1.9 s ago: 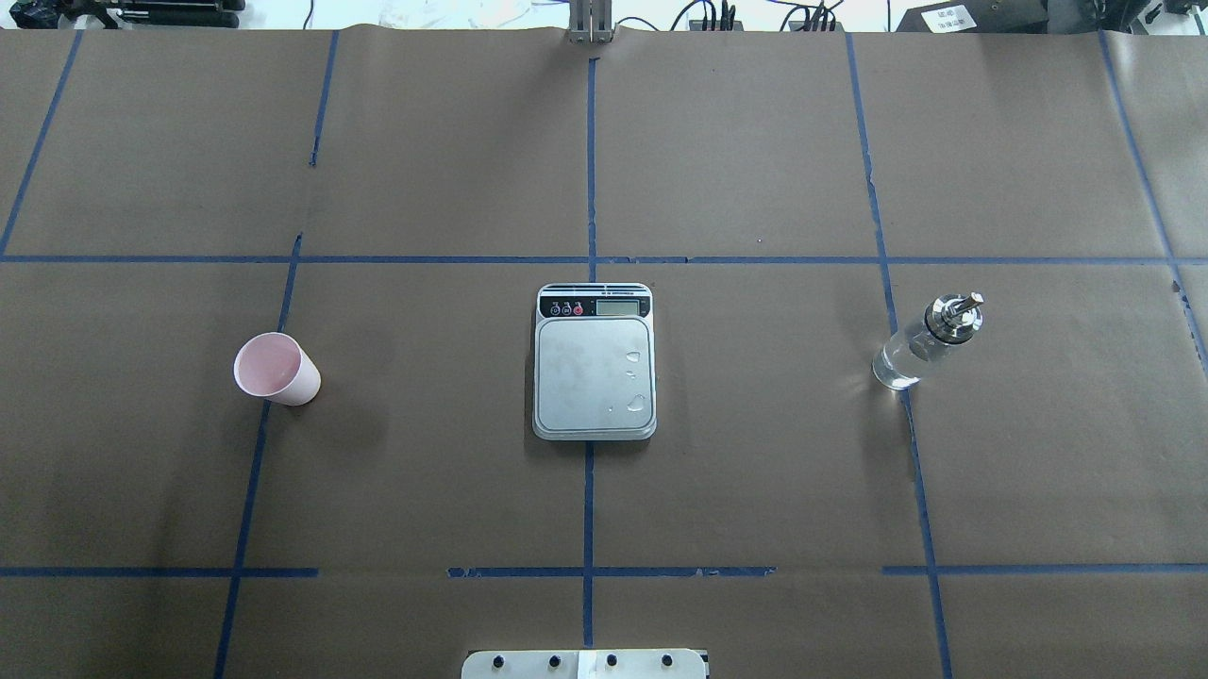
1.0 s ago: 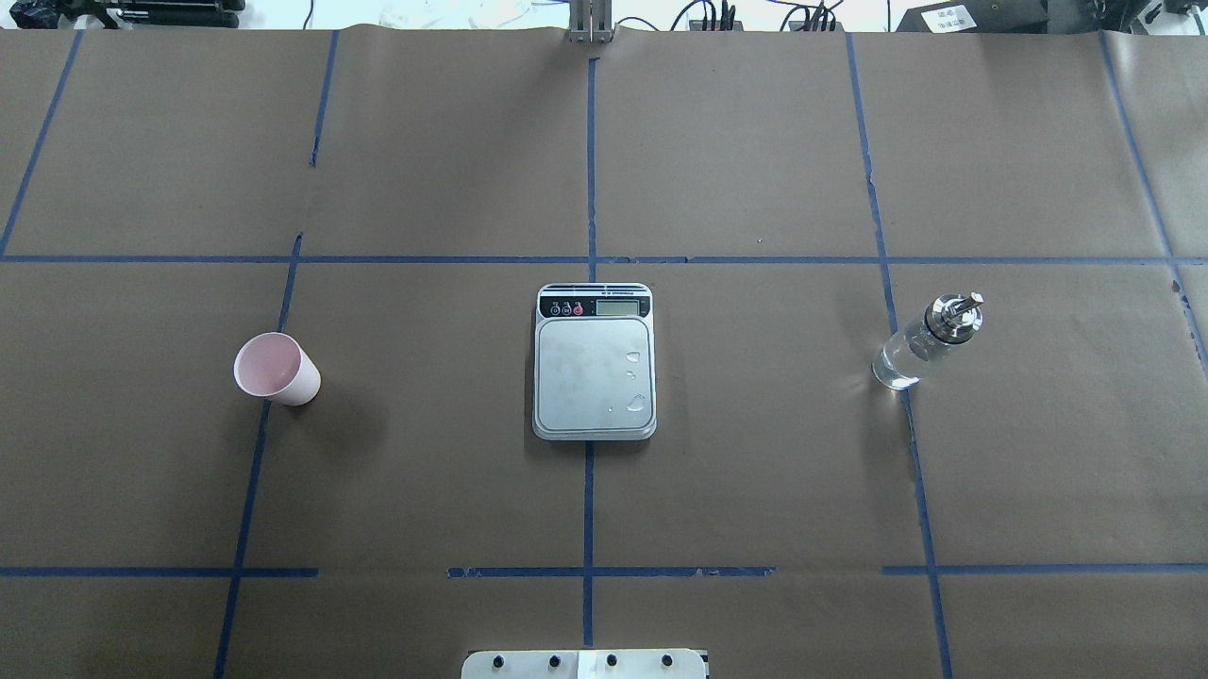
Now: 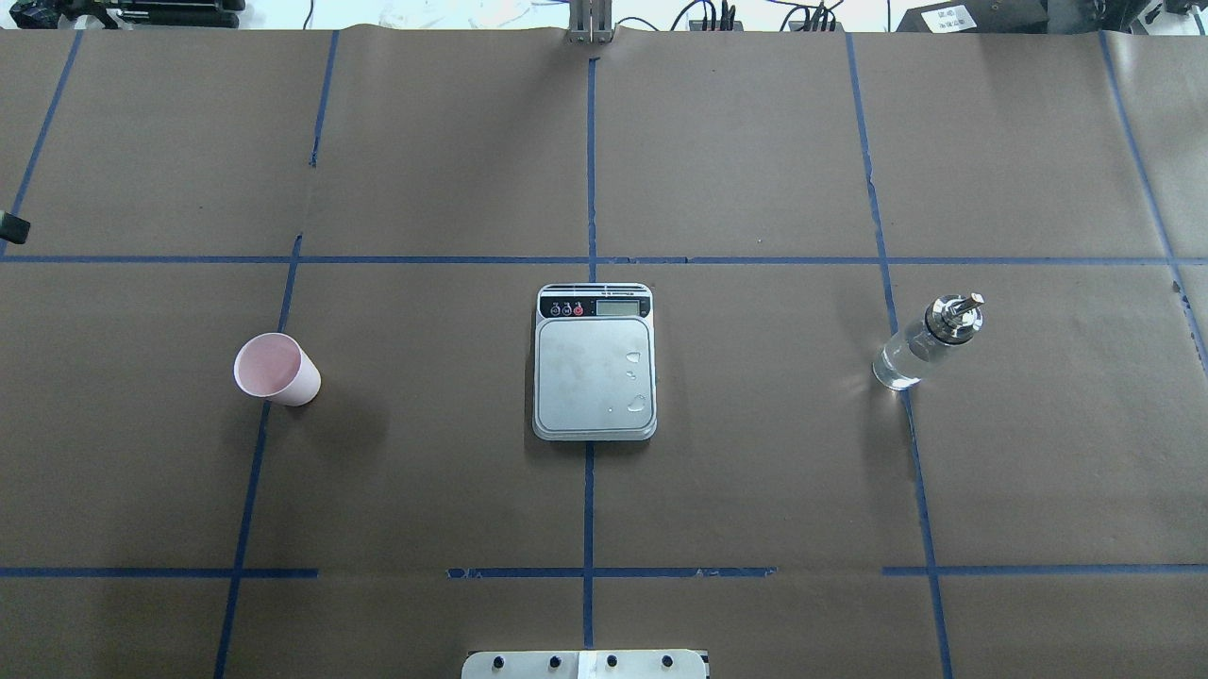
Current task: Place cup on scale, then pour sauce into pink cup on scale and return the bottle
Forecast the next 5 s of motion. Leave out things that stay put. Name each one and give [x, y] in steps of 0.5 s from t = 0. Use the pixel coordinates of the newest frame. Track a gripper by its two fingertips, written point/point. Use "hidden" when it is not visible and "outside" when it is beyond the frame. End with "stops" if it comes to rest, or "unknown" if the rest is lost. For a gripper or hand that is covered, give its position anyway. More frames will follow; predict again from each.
pink cup: [277, 370] [277, 370] [277, 370] [277, 370] [277, 370] [277, 370] [318, 352] [391, 318] [469, 295] [558, 302] [593, 311]
robot's left gripper: outside/[17, 232] [90, 293]/[162, 279] [169, 355]/[242, 338] [185, 371]/[257, 355] [208, 381]/[275, 368] [236, 380]/[277, 372] [265, 369]/[267, 369] [311, 331]/[314, 330] [445, 304]/[448, 303] [549, 320]/[552, 319] [568, 325]/[570, 324]
robot's right gripper: outside outside outside outside outside outside outside outside outside [1148, 301]/outside [1054, 353]/[1150, 369]

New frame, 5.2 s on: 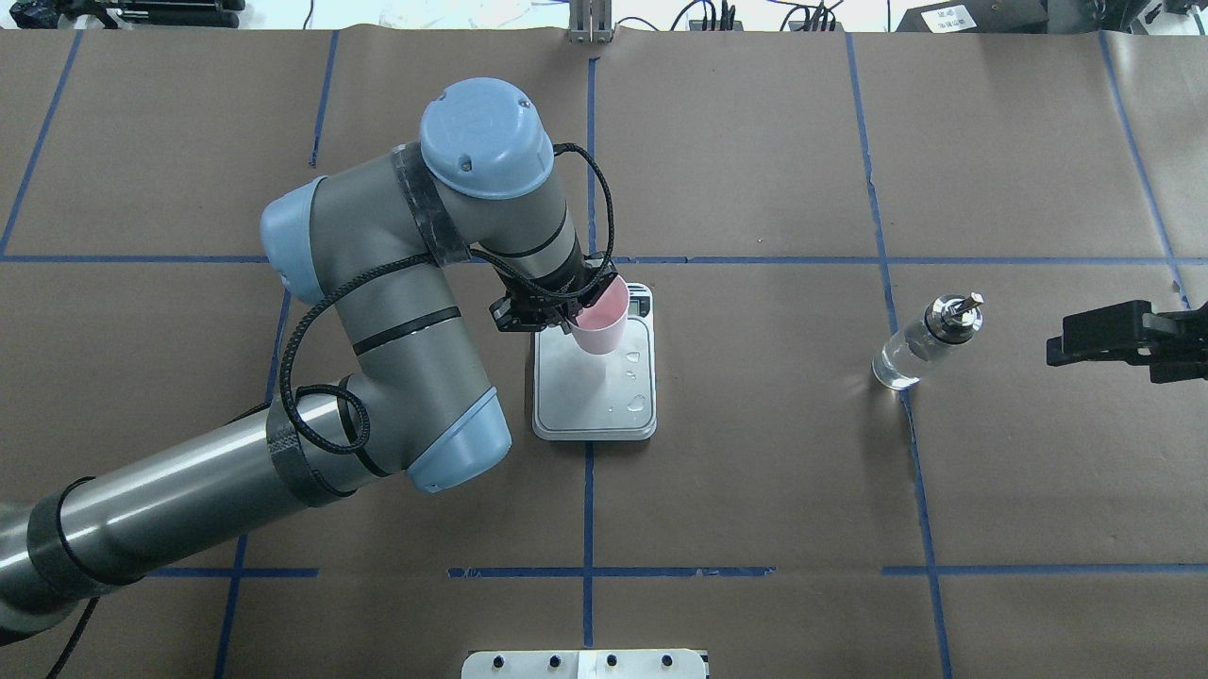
pink cup: [598, 313] [600, 333] [599, 346] [596, 347] stops
robot's left gripper: [566, 330]/[568, 329] [571, 352]/[573, 351] [571, 354]/[573, 353] [565, 356]/[568, 355] [556, 360]/[570, 353] [532, 361]/[598, 332] [507, 330]/[585, 302] [413, 309]/[497, 287] [360, 310]/[445, 294] [272, 298]/[358, 297] [134, 261]/[224, 276]
robot's right gripper: [1046, 359]/[1143, 374] [1041, 365]/[1139, 380] [1027, 373]/[1126, 384] [1006, 388]/[1105, 398] [1007, 395]/[1106, 404] [1003, 411]/[1102, 418] [973, 432]/[1070, 435] [942, 429]/[1034, 429] [910, 400]/[988, 397] [917, 386]/[994, 379] [902, 387]/[977, 377]

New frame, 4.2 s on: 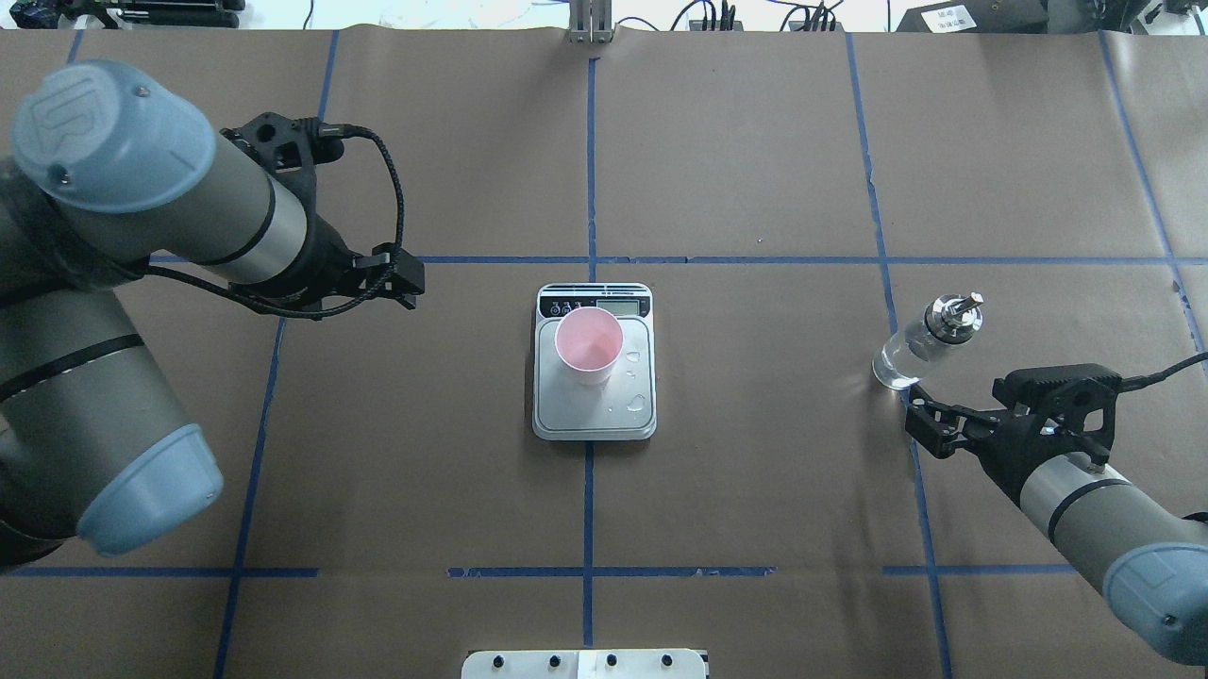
clear bottle with metal spout: [925, 343] [925, 343] [925, 343] [925, 343] [925, 343] [925, 343] [919, 338] [903, 320] [879, 292] [852, 268] [817, 257]
robot's left gripper: [328, 309]/[414, 298] [216, 283]/[303, 290] [85, 246]/[176, 266] [64, 240]/[156, 262] [60, 241]/[153, 262] [59, 240]/[152, 262] [57, 238]/[149, 260] [45, 231]/[138, 253] outside/[50, 236] outside outside
robot's right gripper: [913, 391]/[990, 386] [914, 386]/[990, 377] [897, 389]/[970, 376] [893, 380]/[967, 364] [877, 358]/[949, 343] [883, 347]/[953, 332] [878, 331]/[928, 321] [856, 308]/[907, 297] [829, 279]/[883, 261] [829, 263]/[880, 232] [797, 255]/[843, 220]

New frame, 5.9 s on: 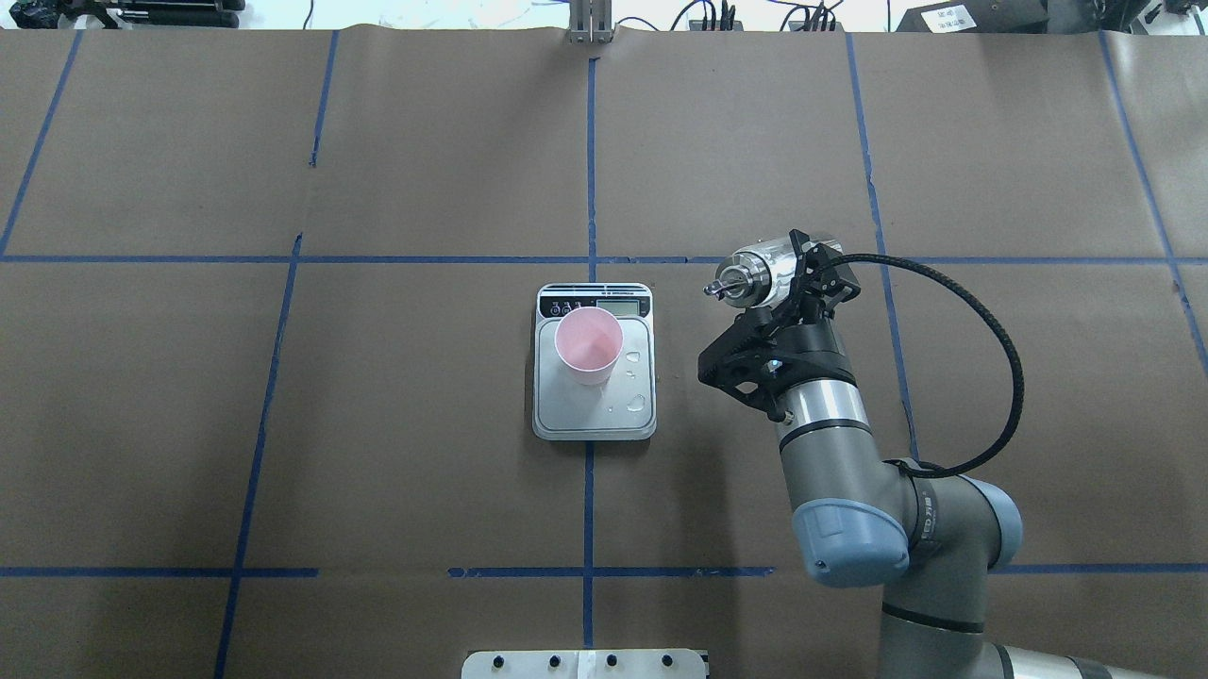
clear bottle with metal spout: [770, 270] [748, 263] [737, 261] [729, 261] [727, 259] [725, 258] [725, 258] [721, 256] [715, 252] stops
robot's right gripper: [750, 269]/[785, 233] [731, 267]/[755, 231] [733, 265]/[746, 229] [720, 263]/[725, 227] [724, 260]/[722, 224] [723, 260]/[721, 225] [723, 260]/[721, 225] [720, 257]/[718, 222] [717, 256]/[715, 220] [706, 250]/[708, 213] [701, 253]/[711, 216]

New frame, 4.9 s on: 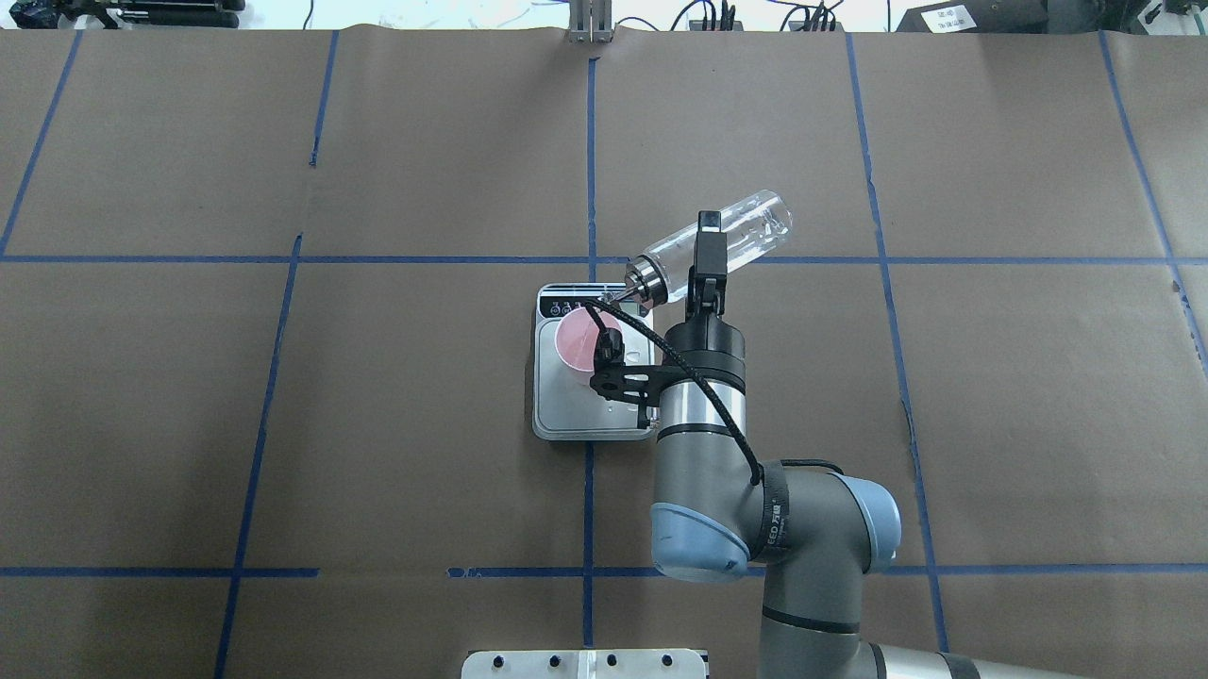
clear bottle with metal spout: [710, 251] [701, 256] [728, 244] [759, 230] [798, 220] [847, 227] [898, 240] [918, 253] [927, 267] [932, 281] [922, 295]
robot's right gripper: [702, 252]/[710, 215] [691, 259]/[712, 222] [688, 243]/[727, 210] [727, 230]/[776, 201] [782, 221]/[837, 202] [833, 234]/[887, 228] [877, 236]/[931, 233] [892, 241]/[945, 242] [900, 253]/[952, 258] [905, 268]/[955, 274] [894, 285]/[944, 289]

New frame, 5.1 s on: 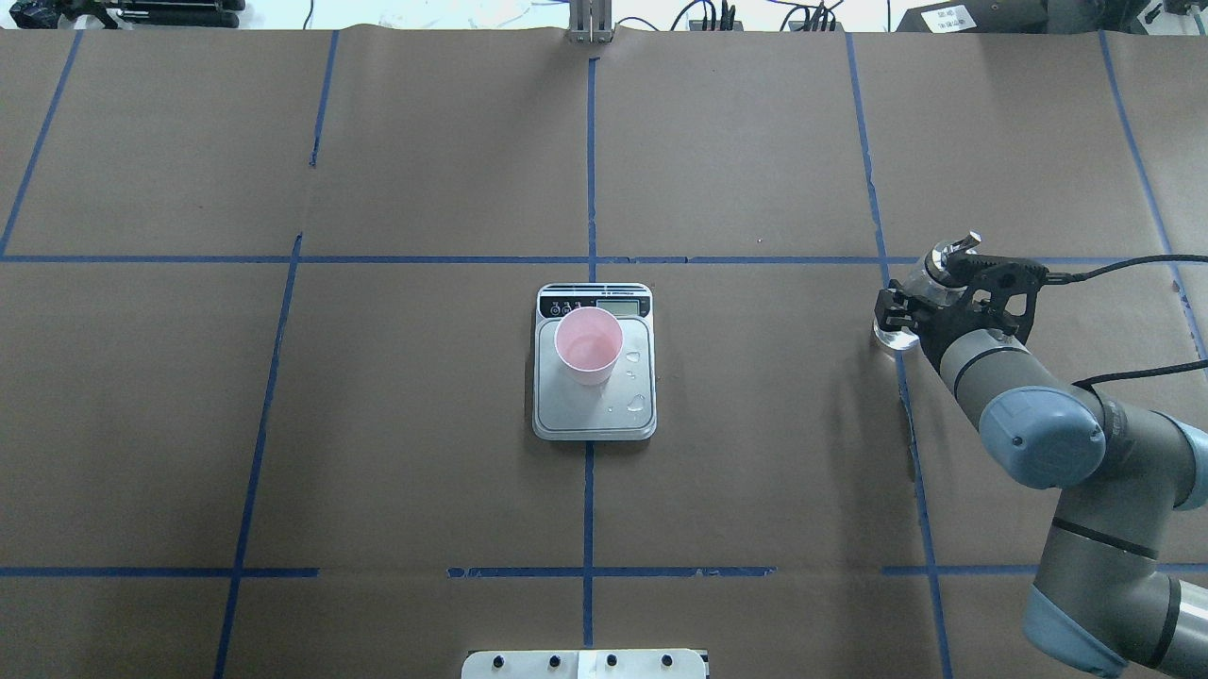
robot's right gripper: [894, 286]/[944, 290] [889, 290]/[942, 294] [886, 299]/[958, 304] [900, 331]/[975, 334] [937, 375]/[1020, 372] [954, 382]/[1053, 372] [1002, 327]/[1104, 303] [1139, 262]/outside outside outside outside

